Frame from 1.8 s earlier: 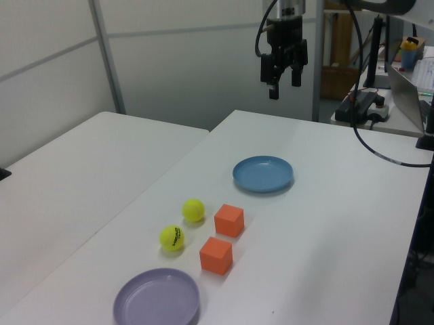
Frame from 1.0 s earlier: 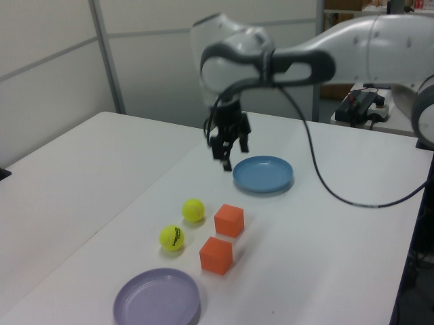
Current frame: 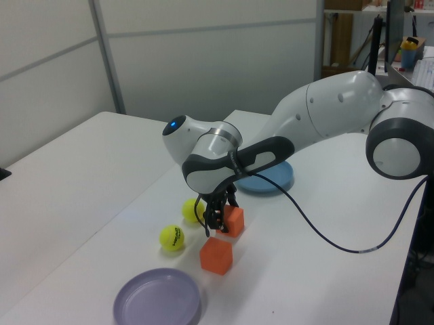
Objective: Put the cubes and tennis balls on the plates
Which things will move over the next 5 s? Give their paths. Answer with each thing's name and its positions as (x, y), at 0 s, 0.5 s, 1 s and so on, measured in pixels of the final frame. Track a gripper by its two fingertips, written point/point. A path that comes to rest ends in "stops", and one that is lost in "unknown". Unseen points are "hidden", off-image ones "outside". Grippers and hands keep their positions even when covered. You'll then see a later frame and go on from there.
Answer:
orange cube: (229, 221) (230, 200) (249, 179) (255, 173) (254, 174) (254, 174) hidden hidden (254, 174) stops
orange cube: (216, 255) (216, 255) (216, 255) (216, 255) (216, 255) (216, 255) (216, 255) (215, 244) (229, 182) (259, 148) (268, 150)
gripper: (236, 208)/(226, 231) (235, 191)/(226, 206) (260, 160)/(250, 172) (259, 153)/(243, 170) (234, 160)/(218, 179) (223, 209)/(211, 235) (225, 238)/(216, 266) (222, 241)/(215, 261) (239, 173)/(228, 186) (270, 138)/(258, 148) (280, 135)/(267, 148)

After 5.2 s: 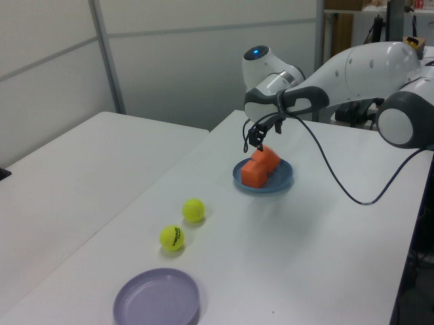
yellow tennis ball: (193, 211) (193, 211) (193, 211) (193, 211) (191, 212) (165, 201) (163, 259) (170, 280) stops
gripper: (278, 133)/(261, 149) (238, 145)/(222, 161) (202, 187)/(187, 208) (200, 196)/(187, 219) (195, 204)/(186, 222) (168, 184)/(157, 201) (167, 245)/(156, 267) (165, 247)/(145, 276) (176, 212)/(157, 236) (180, 217)/(162, 241) (180, 225)/(168, 242)

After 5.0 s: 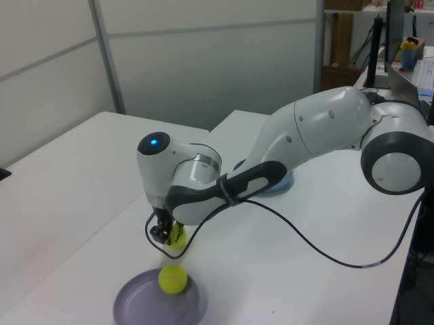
yellow tennis ball with black logo: (174, 236) (146, 238) (139, 272) (142, 298) (135, 314) stops
gripper: (180, 225)/(168, 242) (155, 227)/(142, 245) (146, 257)/(131, 279) (151, 223)/(127, 250) (221, 131)/(201, 153) (268, 97)/(248, 110) (277, 91)/(256, 104) (296, 80)/(273, 92) stops

